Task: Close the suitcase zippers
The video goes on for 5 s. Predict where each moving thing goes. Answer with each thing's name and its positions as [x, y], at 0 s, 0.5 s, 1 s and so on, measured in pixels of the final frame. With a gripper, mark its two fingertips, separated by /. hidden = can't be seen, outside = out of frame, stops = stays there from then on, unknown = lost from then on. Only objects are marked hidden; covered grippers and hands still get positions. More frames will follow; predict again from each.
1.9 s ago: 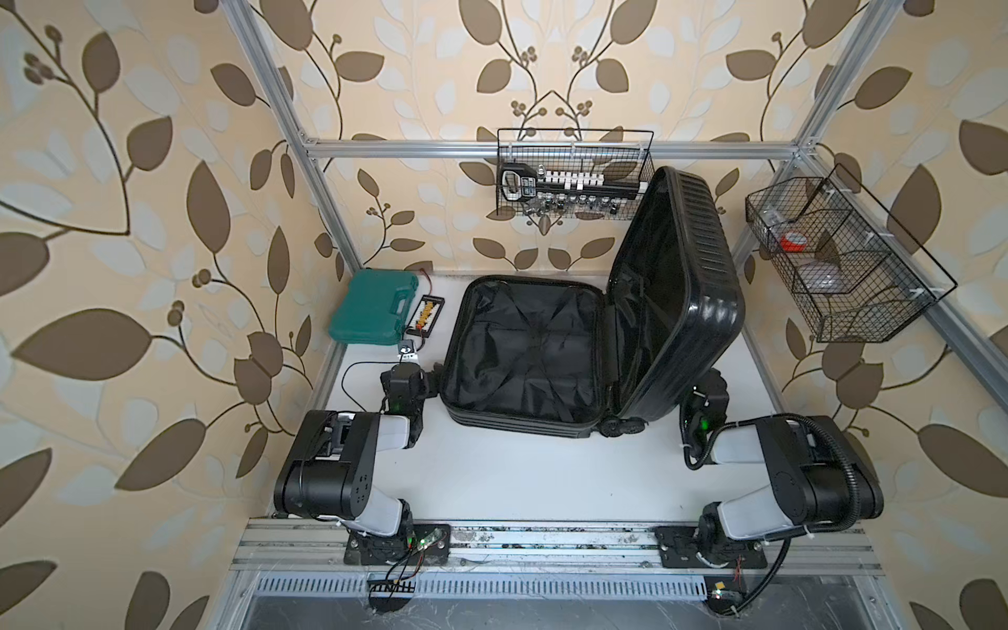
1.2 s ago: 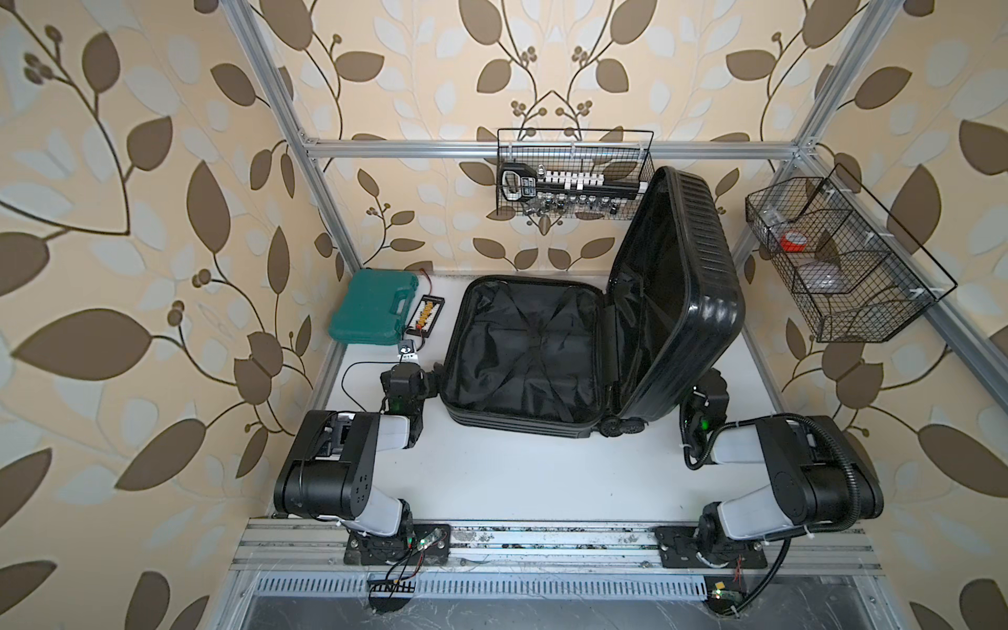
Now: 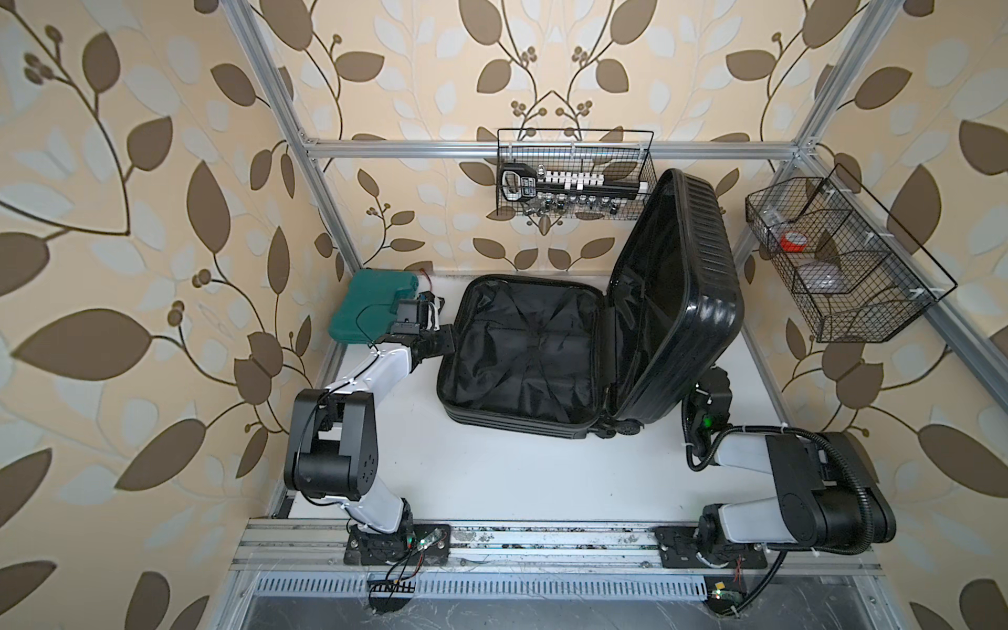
black hard-shell suitcase: [594, 328] [594, 329] [553, 335] [511, 343] [497, 347] [501, 343] [509, 333] [512, 331] [516, 348] [512, 357] [510, 358]
robot's left gripper: [441, 340]/[456, 337] [448, 340]/[449, 339] [405, 317]/[407, 317] [366, 290]/[369, 291] [368, 284]/[372, 284] [391, 275]/[394, 275] [454, 247]/[458, 249] [531, 262]/[538, 266] [601, 296]/[625, 311] [595, 339]/[618, 353] [579, 364]/[599, 378]
robot's right gripper: [665, 355]/[704, 362] [668, 356]/[708, 365] [680, 349]/[720, 363] [688, 326]/[731, 340] [659, 335]/[698, 342] [656, 361]/[661, 361] [628, 362]/[630, 363] [603, 367]/[607, 369] [604, 377]/[612, 380] [593, 391]/[604, 393] [623, 384]/[636, 387]

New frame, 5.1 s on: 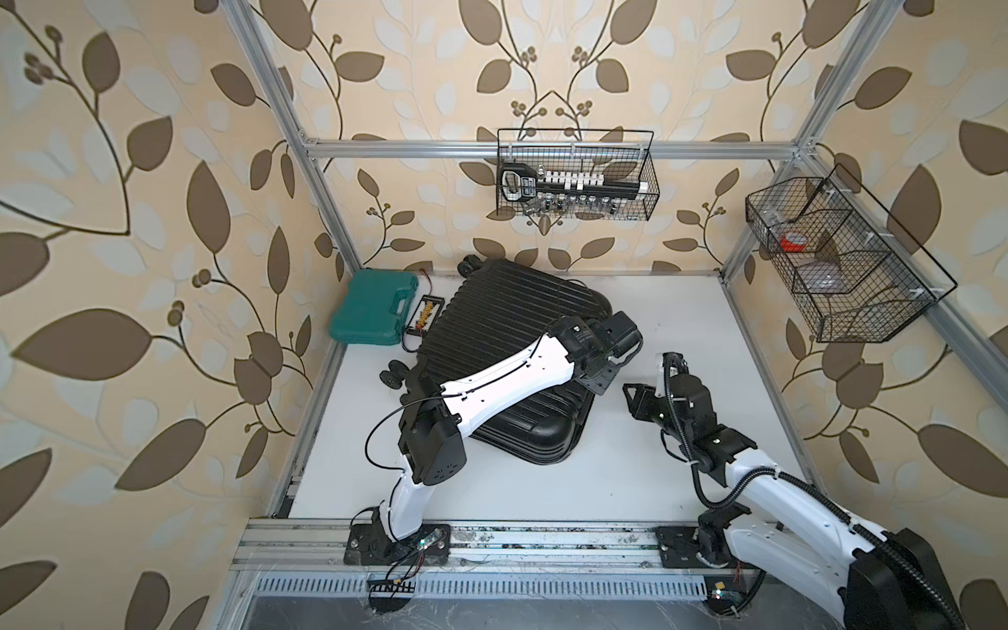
black hard-shell suitcase: [510, 358] [521, 353] [570, 345] [589, 335] [576, 331] [555, 325] [539, 323] [540, 323] [540, 322] [543, 323] [552, 334]
robot's left gripper: [581, 367]/[595, 376] [588, 375]/[599, 383] [600, 392]/[605, 403] [585, 384]/[584, 395] [586, 353]/[592, 376] [503, 328]/[536, 324] [468, 361]/[492, 339] [475, 357]/[495, 338] [486, 354]/[502, 341] [480, 346]/[490, 338] [471, 327]/[483, 324]
robot's right gripper: [625, 386]/[639, 389] [664, 363]/[681, 369] [681, 363]/[701, 370] [683, 369]/[703, 376] [665, 366]/[685, 371] [624, 362]/[643, 360] [598, 366]/[617, 360] [603, 359]/[623, 352] [615, 354]/[636, 347] [627, 353]/[651, 346] [649, 346]/[675, 343]

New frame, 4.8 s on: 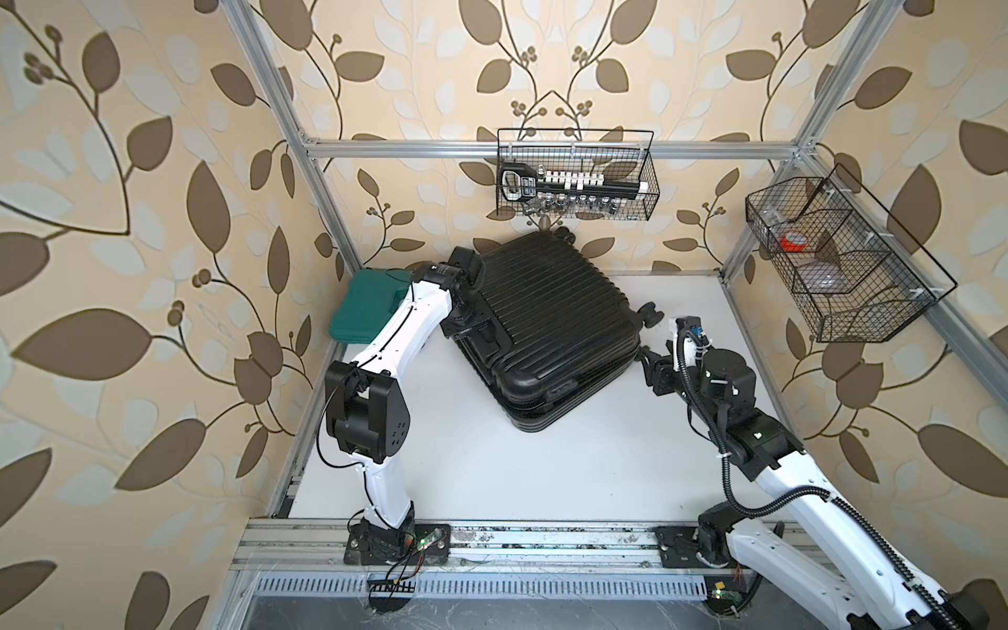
black hard-shell suitcase: [547, 326] [559, 346] [559, 348] [552, 345] [539, 339] [530, 334] [530, 334] [527, 333] stops
robot's left gripper: [468, 333]/[480, 328] [482, 317]/[498, 316] [486, 327]/[496, 327] [482, 307]/[492, 307] [467, 300]/[477, 300] [461, 303]/[471, 303] [458, 305]/[468, 305] [454, 305]/[464, 304] stops
robot's right gripper: [639, 349]/[665, 344] [653, 348]/[679, 345] [653, 349]/[679, 347] [652, 357]/[673, 357] [618, 360]/[635, 359] [621, 352]/[639, 351] [635, 395]/[649, 392] [615, 412]/[627, 407] [603, 409]/[615, 402] [602, 394]/[613, 389] [611, 392]/[622, 387]

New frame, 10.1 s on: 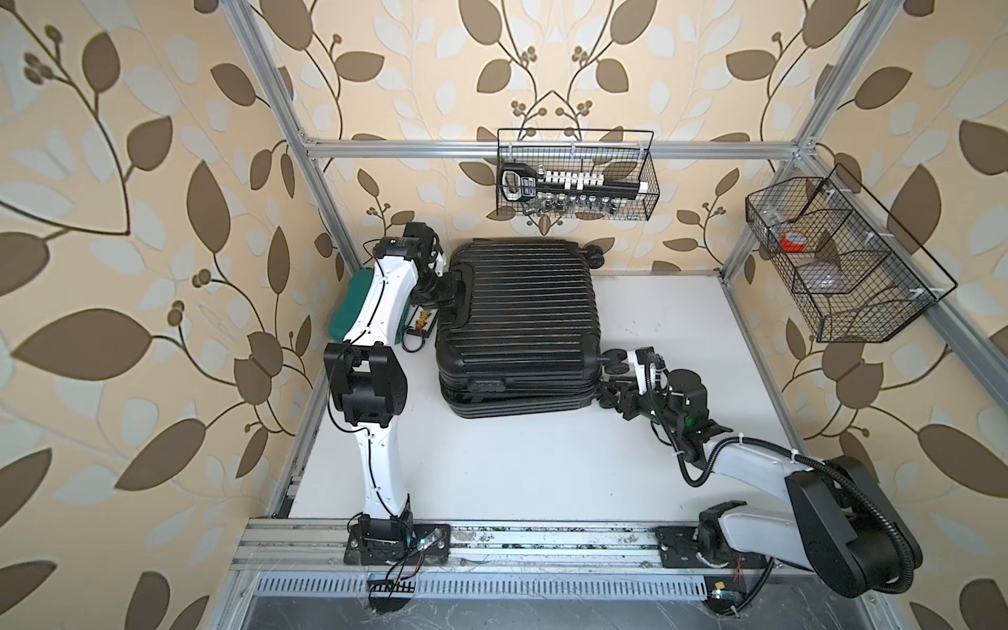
robot's right gripper: [600, 384]/[609, 380] [614, 371]/[624, 370] [622, 369]/[632, 367] [599, 373]/[606, 369] [592, 389]/[599, 384] [600, 389]/[607, 383] [596, 388]/[603, 382] [593, 386]/[600, 377] stops

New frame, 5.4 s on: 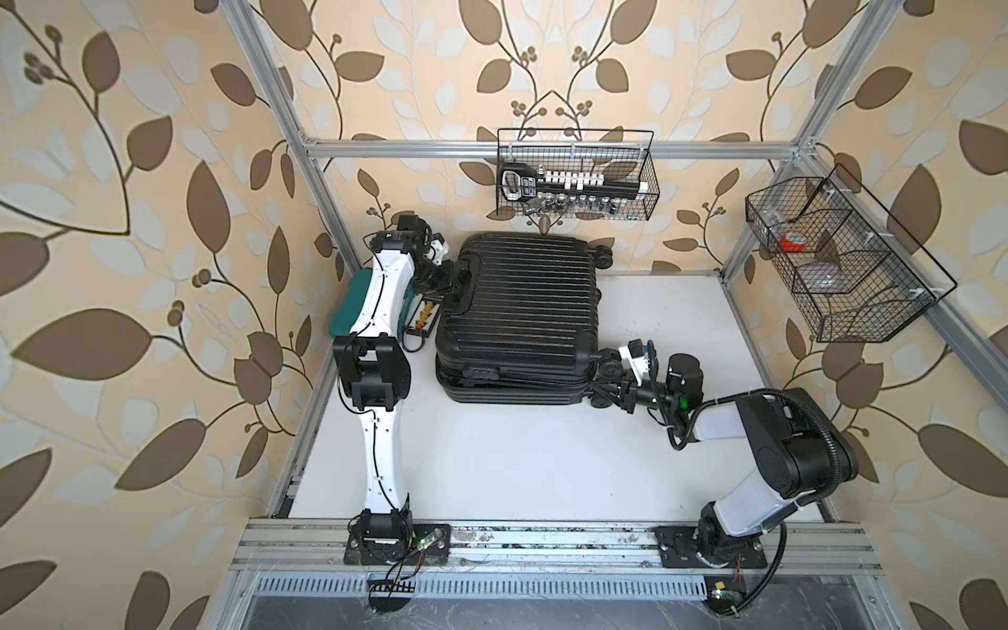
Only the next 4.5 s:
robot's left gripper: [453, 292]/[462, 290] [453, 292]/[462, 290] [453, 292]/[462, 290] [453, 292]/[463, 289] [453, 292]/[464, 289] [450, 291]/[468, 286] [532, 317]/[549, 345] [550, 336]/[557, 374] [561, 329]/[571, 361] [571, 322]/[586, 350]

